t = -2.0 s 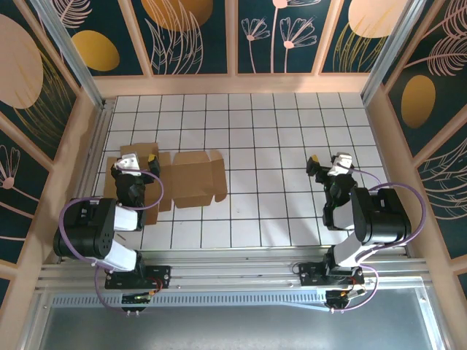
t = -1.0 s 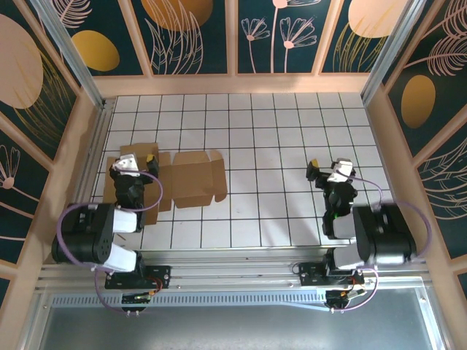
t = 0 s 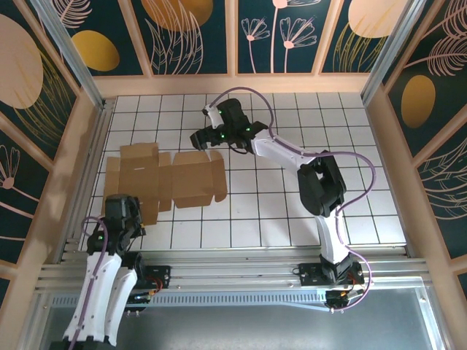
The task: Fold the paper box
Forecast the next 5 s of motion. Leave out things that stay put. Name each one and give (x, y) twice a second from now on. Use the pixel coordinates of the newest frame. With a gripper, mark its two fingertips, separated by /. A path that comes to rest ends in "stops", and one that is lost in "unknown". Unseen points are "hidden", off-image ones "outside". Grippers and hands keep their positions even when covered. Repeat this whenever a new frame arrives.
brown cardboard box: (162, 182) (161, 182) (175, 181) (212, 178) (243, 176) (244, 172) (240, 166) (239, 163) (237, 163) (236, 174) (235, 171)
robot's left gripper: (139, 223)/(135, 204) (137, 237)/(134, 215) (139, 219)/(139, 216) (162, 172)/(162, 172) (198, 153)/(198, 153) (206, 147)/(206, 147) (201, 143)/(201, 143) (186, 141)/(197, 141) (192, 146)/(201, 145) (179, 144)/(190, 142) (206, 100)/(218, 107)
robot's right gripper: (194, 139)/(213, 130) (200, 151)/(219, 141) (202, 148)/(222, 139) (231, 129)/(252, 123) (271, 128)/(291, 131) (278, 142)/(292, 145) (279, 148)/(283, 148) (271, 141)/(271, 141) (271, 137)/(271, 137) (267, 148)/(268, 147) (266, 141)/(267, 141)

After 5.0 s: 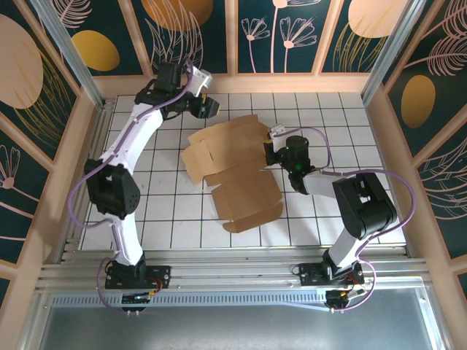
brown cardboard box: (235, 171) (234, 170) (245, 171) (237, 144) (239, 150) stops
robot's left gripper: (206, 100)/(217, 106) (214, 126)/(220, 130) (220, 131)/(220, 131) (214, 114)/(214, 114) (219, 118)/(219, 118) (230, 131)/(231, 131) (226, 127)/(226, 128) (226, 127)/(226, 127) (226, 127)/(227, 127) (225, 127)/(230, 136) (206, 83)/(223, 92)
robot's right gripper: (266, 141)/(267, 141) (265, 139)/(265, 139) (265, 141)/(266, 140) (260, 133)/(268, 134) (247, 154)/(247, 155) (244, 156)/(244, 157) (256, 133)/(259, 138) (251, 115)/(251, 123) (243, 117)/(243, 124) (241, 121)/(241, 122) (241, 120)/(241, 121)

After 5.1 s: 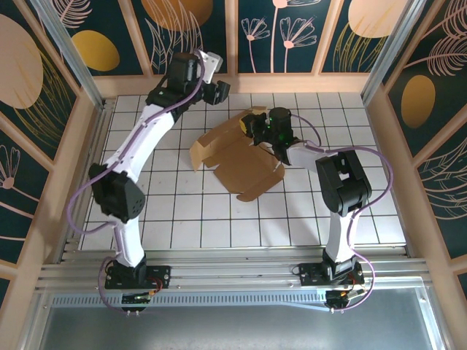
robot's left gripper: (210, 80)/(225, 87) (218, 116)/(229, 121) (221, 119)/(229, 122) (223, 119)/(230, 122) (225, 120)/(231, 123) (225, 120)/(231, 123) (226, 121)/(232, 124) (226, 121)/(232, 124) (226, 121)/(233, 124) (222, 118)/(233, 122) (196, 109)/(206, 103)
robot's right gripper: (241, 121)/(241, 122) (241, 122)/(241, 125) (241, 121)/(242, 128) (258, 106)/(264, 112) (250, 110)/(260, 112) (241, 114)/(252, 116) (242, 116)/(256, 118) (238, 118)/(249, 121) (240, 119)/(246, 122) (242, 116)/(250, 120) (244, 115)/(251, 118)

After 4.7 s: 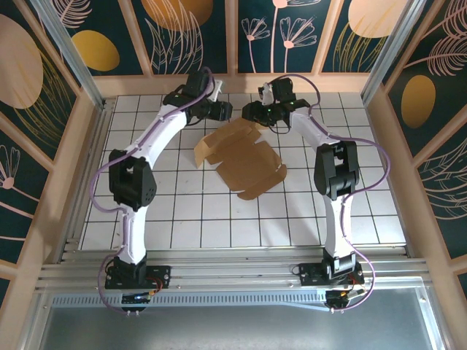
robot's left gripper: (215, 109)/(228, 112) (200, 134)/(207, 126) (214, 136)/(221, 127) (221, 134)/(226, 128) (217, 135)/(225, 125) (206, 144)/(215, 135) (209, 169)/(217, 161) (212, 157)/(221, 148) (205, 157)/(215, 150) (206, 151)/(216, 145) (210, 149)/(216, 145)
robot's right gripper: (243, 116)/(250, 119) (244, 115)/(252, 118) (244, 115)/(252, 118) (244, 115)/(253, 118) (245, 115)/(253, 117) (245, 114)/(254, 117) (245, 114)/(254, 117) (246, 114)/(255, 117) (247, 114)/(256, 117) (248, 113)/(260, 118) (250, 113)/(261, 117)

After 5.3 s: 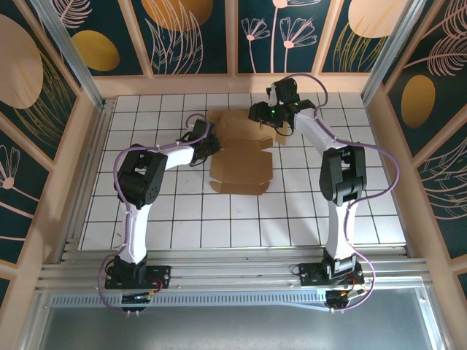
robot's left gripper: (212, 147)/(215, 145) (215, 143)/(215, 143) (217, 141)/(217, 141) (218, 141)/(218, 141) (214, 142)/(219, 142) (218, 132)/(226, 131) (217, 138)/(225, 138) (220, 141)/(228, 142) (224, 142)/(228, 142) (230, 145)/(233, 146) (231, 144)/(233, 146)
robot's right gripper: (250, 117)/(262, 120) (252, 117)/(265, 121) (253, 101)/(275, 100) (252, 118)/(266, 118) stops

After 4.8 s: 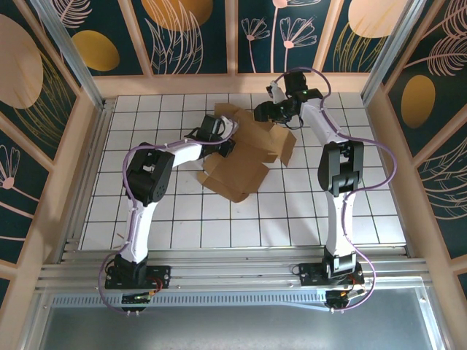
robot's left gripper: (230, 143)/(232, 145) (229, 145)/(233, 147) (220, 140)/(229, 146) (188, 95)/(199, 99) (208, 105)/(215, 114) (211, 112)/(217, 120) (223, 125)/(224, 126) (221, 131)/(221, 131) (224, 135)/(226, 136) (224, 137)/(233, 143) (217, 128)/(232, 141)
robot's right gripper: (254, 119)/(266, 119) (254, 119)/(265, 119) (254, 118)/(266, 119) (254, 119)/(265, 119) (254, 120)/(266, 119) (253, 119)/(264, 119) (252, 119)/(264, 118) (247, 120)/(259, 119) (245, 121)/(257, 120) stops

